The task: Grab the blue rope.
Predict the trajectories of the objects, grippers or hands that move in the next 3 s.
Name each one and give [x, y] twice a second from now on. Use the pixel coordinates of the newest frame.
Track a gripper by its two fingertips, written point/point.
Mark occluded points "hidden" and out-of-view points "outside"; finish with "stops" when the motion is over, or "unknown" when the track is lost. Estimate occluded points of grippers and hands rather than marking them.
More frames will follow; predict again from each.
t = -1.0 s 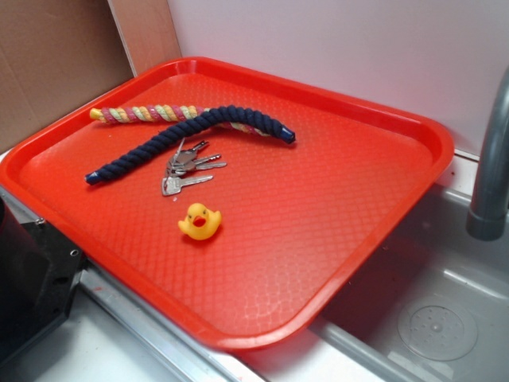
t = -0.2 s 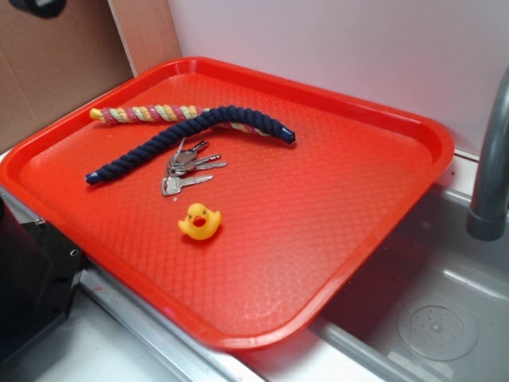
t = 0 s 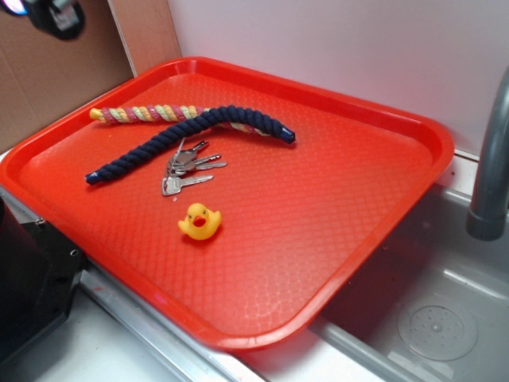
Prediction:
dark blue rope: [189, 128] [189, 128] [189, 129] [190, 131] [192, 132] [162, 96] [131, 59]
bunch of metal keys: [188, 167] [188, 167] [189, 168] [190, 170] [188, 171] [178, 175] [169, 180]
robot's right gripper: [46, 26]/[85, 44] [101, 78]/[137, 94] [151, 133]/[190, 151] [167, 144]/[202, 161] [178, 152]/[195, 161] [162, 157]/[174, 163] [134, 90]/[147, 94]

